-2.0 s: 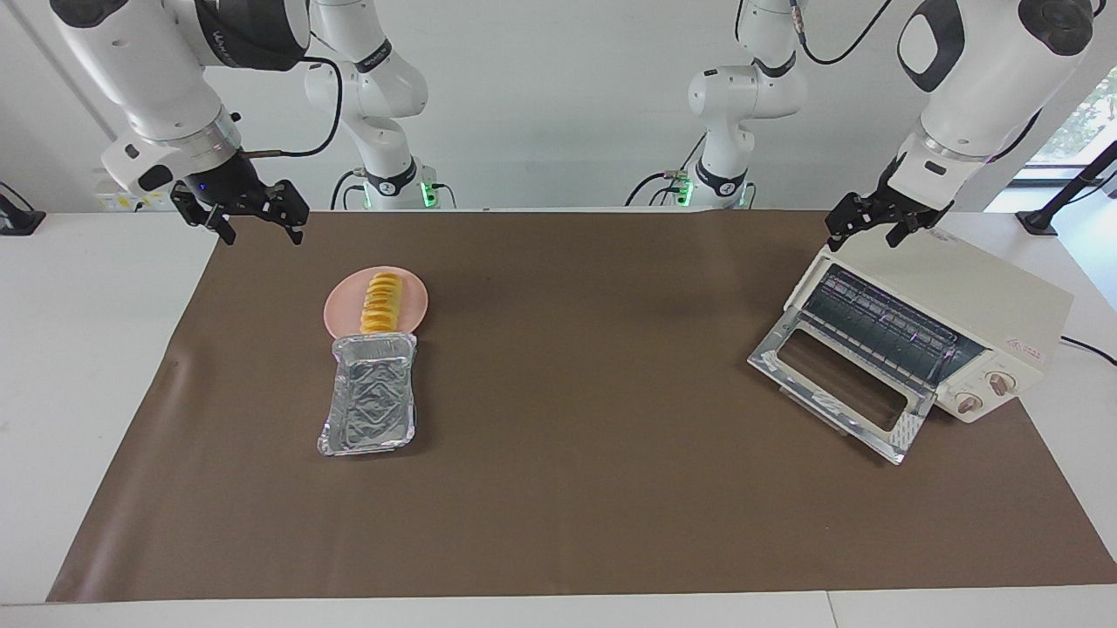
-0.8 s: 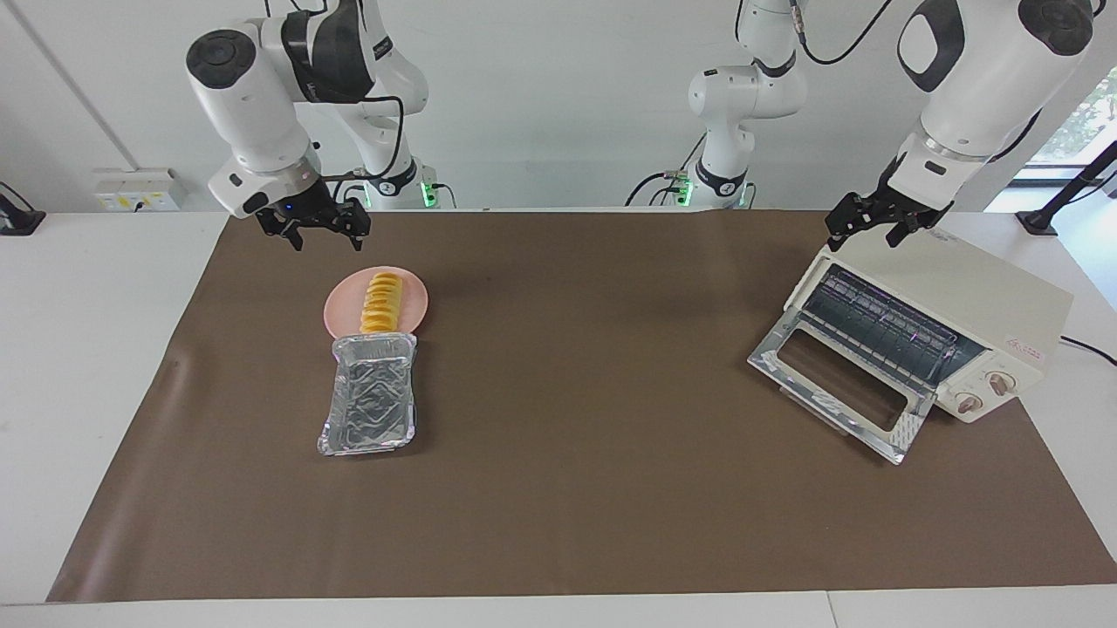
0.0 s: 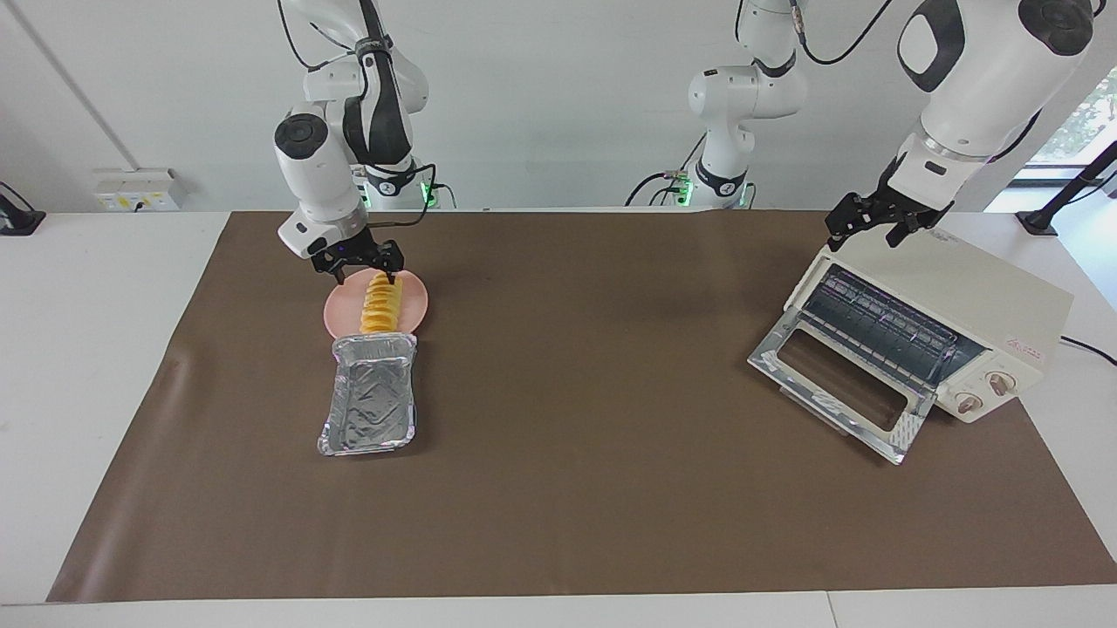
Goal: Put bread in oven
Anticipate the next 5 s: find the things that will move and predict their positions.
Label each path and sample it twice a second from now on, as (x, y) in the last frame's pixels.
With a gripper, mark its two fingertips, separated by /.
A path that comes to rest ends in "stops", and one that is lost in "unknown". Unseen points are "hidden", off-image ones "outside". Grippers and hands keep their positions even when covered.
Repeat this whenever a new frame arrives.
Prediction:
yellow ridged bread loaf: (382, 304) (382, 304) (386, 304) (379, 298) (362, 310) (358, 362) (365, 390) (372, 400) stops
robot's right gripper: (344, 282)/(390, 282) (354, 303)/(398, 302) (373, 313)/(395, 313) (386, 290)/(398, 290) (337, 308)/(353, 308) (340, 371)/(358, 370) (354, 392)/(382, 390) (347, 393)/(397, 388) (319, 399)/(371, 393) (296, 396)/(346, 392) (306, 393)/(341, 392)

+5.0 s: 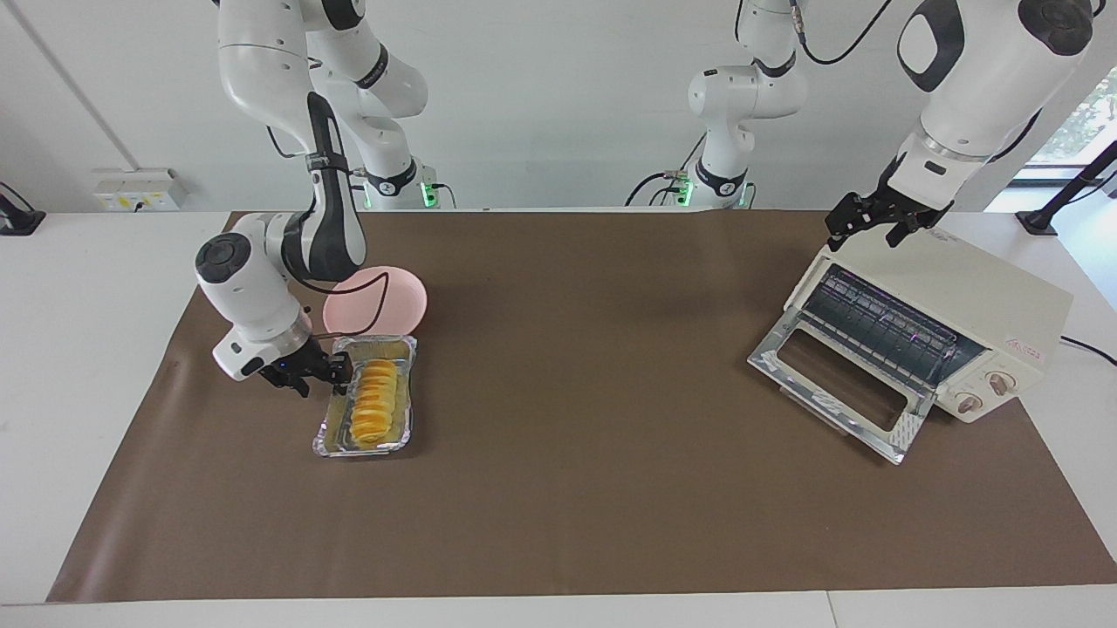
yellow ridged bread loaf: (374, 403) (369, 403) (405, 404) (482, 400) (562, 404) (592, 410) stops
aluminium foil tray: (366, 396) (363, 397) (403, 397) (483, 392) (565, 397) (596, 402) stops
robot's left gripper: (837, 246)/(892, 242) (837, 246)/(892, 242) (837, 246)/(892, 242) (837, 247)/(892, 242) (843, 246)/(897, 241) (843, 246)/(898, 241) (840, 248)/(894, 244) (778, 264)/(837, 266) (657, 317)/(716, 322) (573, 348)/(627, 353) (532, 374)/(582, 378)
robot's right gripper: (305, 393)/(342, 391) (329, 396)/(329, 396) (352, 394)/(353, 393) (445, 382)/(446, 382) (529, 387)/(530, 387) (559, 400)/(560, 400) (543, 395)/(573, 394) (470, 356)/(525, 352) (388, 284)/(446, 282) (303, 229)/(362, 234) (266, 234)/(326, 235)

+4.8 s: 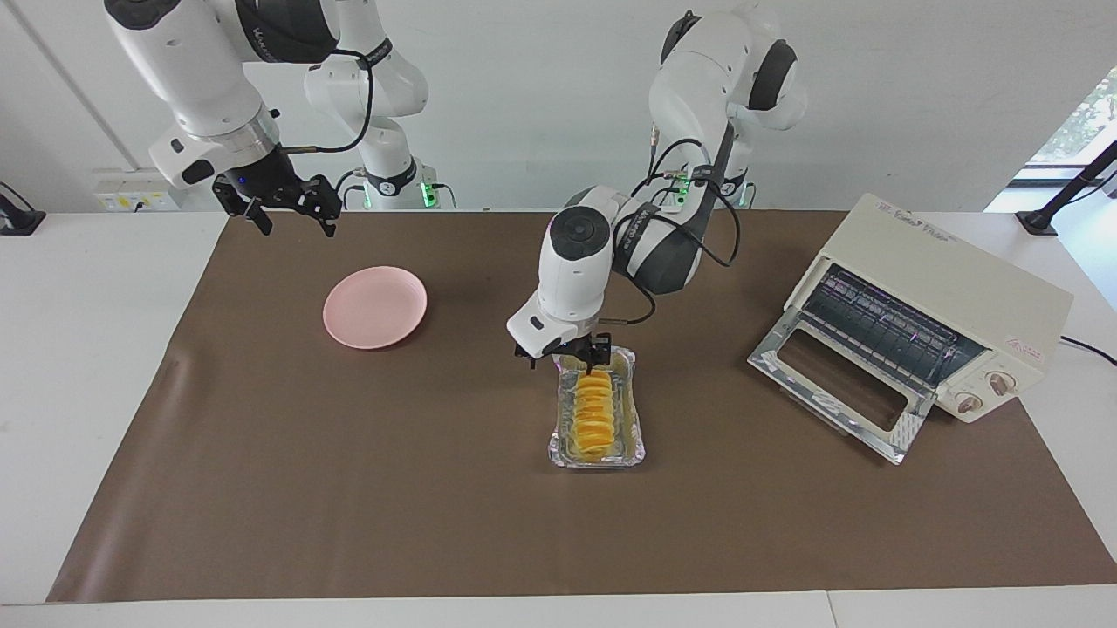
yellow ridged bread loaf: (593, 413) (593, 413) (593, 413) (592, 413) (596, 416) (640, 409) (738, 393) (831, 383) (864, 378) (879, 360) (889, 344)
aluminium foil tray: (595, 406) (595, 406) (595, 406) (596, 406) (603, 410) (647, 406) (747, 389) (836, 378) (866, 366) (880, 352) (890, 339)
robot's left gripper: (536, 365)/(586, 370) (528, 379)/(572, 379) (533, 382)/(563, 381) (542, 386)/(562, 386) (554, 389)/(554, 389) (592, 392)/(593, 391) (688, 389)/(688, 388) (778, 391)/(778, 390) (813, 386)/(813, 385) (842, 367)/(842, 366) (843, 349)/(844, 348)
robot's right gripper: (270, 230)/(329, 232) (264, 236)/(323, 238) (260, 238)/(320, 240) (249, 251)/(310, 254) (251, 254)/(314, 252) (257, 249)/(319, 247) stops

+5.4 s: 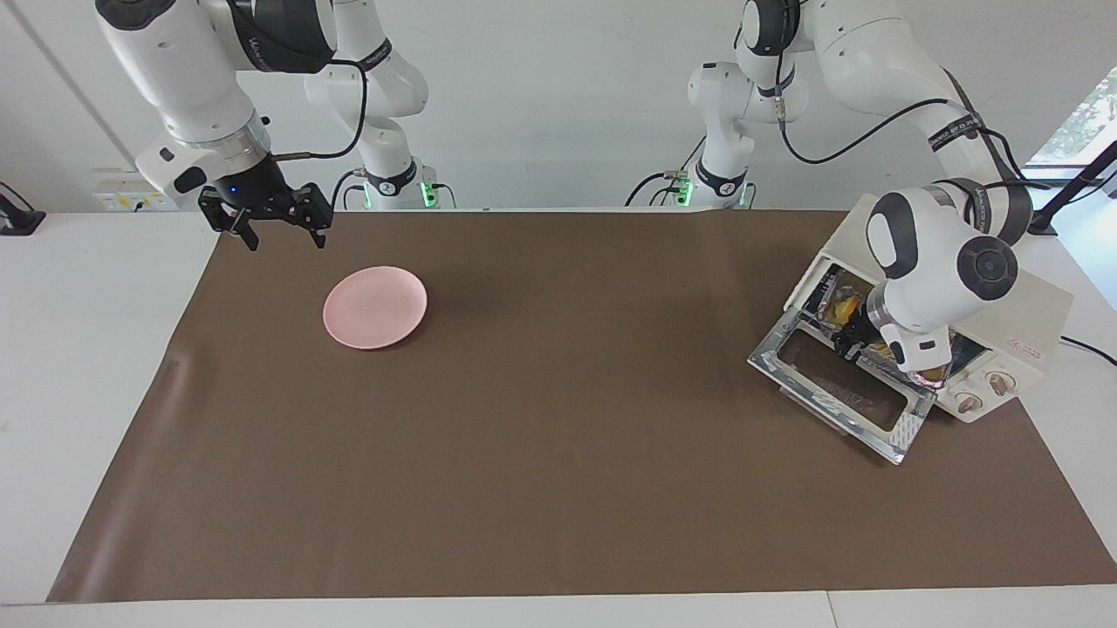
robot's left gripper: (839, 341)/(839, 340) (835, 339)/(835, 338) (836, 336)/(836, 335) (835, 335)/(837, 331) (830, 352)/(854, 319) (835, 357)/(874, 328) (842, 340)/(895, 325) (858, 255)/(915, 250) (838, 247)/(897, 246) (828, 230)/(887, 234) (828, 231)/(888, 237)

